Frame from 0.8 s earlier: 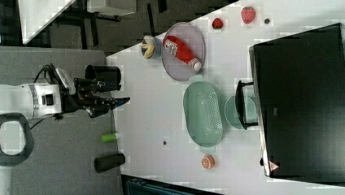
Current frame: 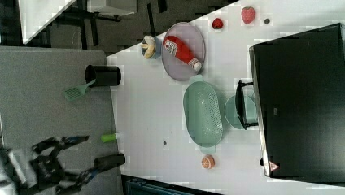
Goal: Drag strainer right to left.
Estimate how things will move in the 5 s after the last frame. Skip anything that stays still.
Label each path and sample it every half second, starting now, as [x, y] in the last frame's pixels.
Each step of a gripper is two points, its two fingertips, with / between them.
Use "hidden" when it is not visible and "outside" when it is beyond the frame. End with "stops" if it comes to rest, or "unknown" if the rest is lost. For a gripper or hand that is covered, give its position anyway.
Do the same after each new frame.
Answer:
green oval strainer: [203, 114] [203, 114] [202, 114] [202, 114] [201, 113] [196, 114] [184, 116] [172, 119] [161, 119] [154, 117] [146, 118]
black robot gripper: [89, 137]/[99, 170] [147, 125]/[153, 152] [191, 115]/[195, 137] [195, 111]/[199, 133] [200, 107]/[202, 128] [197, 105]/[200, 126] [184, 107]/[187, 127] [170, 109]/[174, 129] [159, 110]/[163, 129] [155, 109]/[157, 127] [146, 110]/[149, 128]

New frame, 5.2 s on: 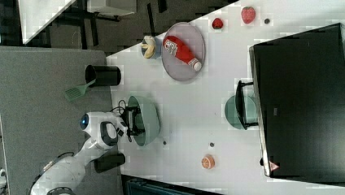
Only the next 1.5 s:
black robot gripper: [141, 112]/[145, 130] [133, 108]/[137, 126] [124, 105]/[129, 122] [119, 103]/[125, 120]

